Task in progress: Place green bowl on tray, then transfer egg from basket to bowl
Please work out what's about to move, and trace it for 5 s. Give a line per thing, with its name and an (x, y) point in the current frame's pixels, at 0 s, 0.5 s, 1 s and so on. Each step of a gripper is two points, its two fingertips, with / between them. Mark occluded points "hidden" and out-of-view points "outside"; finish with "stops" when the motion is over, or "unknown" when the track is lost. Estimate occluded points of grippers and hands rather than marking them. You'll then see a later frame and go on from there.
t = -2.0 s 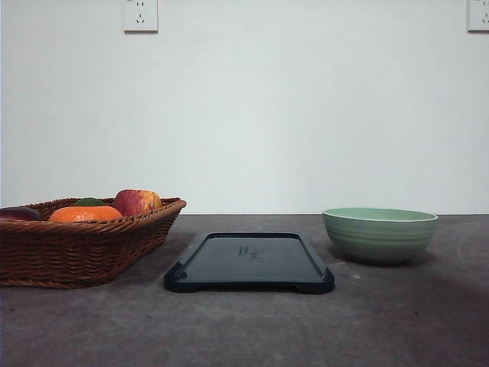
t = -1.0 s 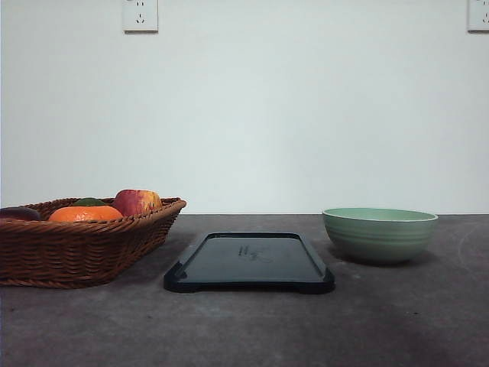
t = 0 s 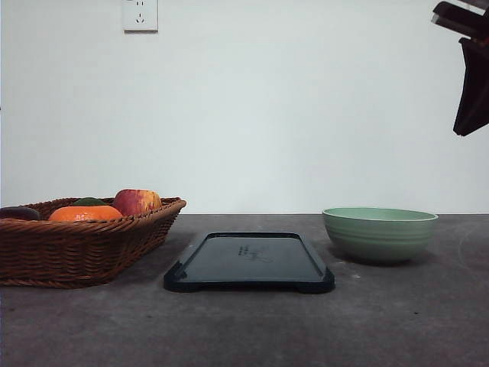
green bowl: (380, 235) (380, 235) (380, 235) (380, 235) (384, 234) (376, 179) (276, 152) (245, 205) (243, 220) (243, 227) (244, 231)
robot's left gripper: outside outside/(22, 102) outside/(25, 100) outside/(28, 97) (1, 107)/(29, 96) (1, 107)/(29, 96) (2, 107)/(29, 95) (1, 107)/(28, 96) (1, 108)/(28, 96) (1, 108)/(28, 96) outside/(14, 108)
robot's right gripper: (454, 135)/(455, 136) (445, 132)/(476, 141) (438, 151)/(468, 157) (418, 200)/(438, 203) (426, 229)/(426, 229) (424, 176)/(424, 176) (319, 136)/(319, 136) (281, 195)/(281, 195) (285, 217)/(285, 217) (282, 221)/(301, 224) (267, 105)/(286, 111)

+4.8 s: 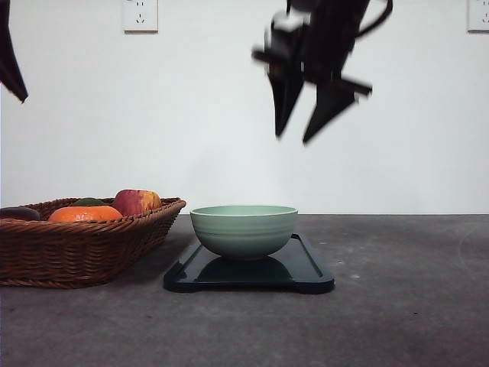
brown egg: hidden hidden hidden hidden hidden hidden hidden hidden (84, 195) (93, 140) (132, 122)
robot's left gripper: outside/(22, 102) outside/(13, 109) outside/(13, 109) (11, 114)/(41, 105) (78, 161)/(109, 154) (83, 212)/(112, 209) (84, 238)/(114, 236) (88, 243)/(108, 241) (89, 239)/(101, 238) (78, 155)/(91, 153) (150, 101)/(162, 97)
robot's right gripper: (277, 147)/(296, 151) (285, 103)/(304, 110) (373, 139)/(395, 145) (406, 115)/(429, 122) stops

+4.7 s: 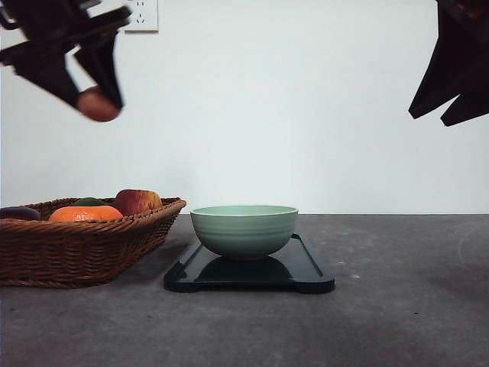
brown egg: (99, 104) (161, 137) (223, 171) (244, 197) (243, 220) (240, 224) hidden hidden hidden hidden hidden
robot's left gripper: (96, 119)/(108, 116) (186, 97)/(197, 92) (244, 155)/(256, 151) (248, 217)/(260, 216) (251, 225)/(263, 224) (243, 232)/(266, 231) (238, 221)/(262, 220) (215, 127)/(239, 120) (88, 149)/(115, 141) (3, 148)/(35, 136) (3, 153)/(3, 153)
robot's right gripper: (410, 116)/(433, 123) (410, 116)/(433, 123) (410, 116)/(433, 123) (410, 116)/(433, 123) (410, 116)/(433, 123) (410, 116)/(433, 123) (410, 116)/(433, 123) (410, 116)/(433, 123) (410, 117)/(433, 124) (410, 116)/(433, 123) (420, 118)/(422, 118)

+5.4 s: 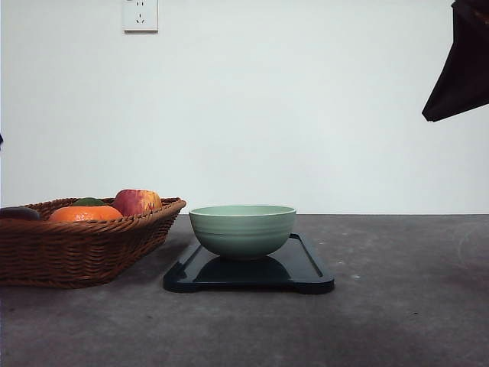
robot's right gripper: (420, 118)/(422, 118) (420, 118)/(422, 118) (420, 118)/(422, 118) (420, 117)/(422, 118) outside outside outside stops

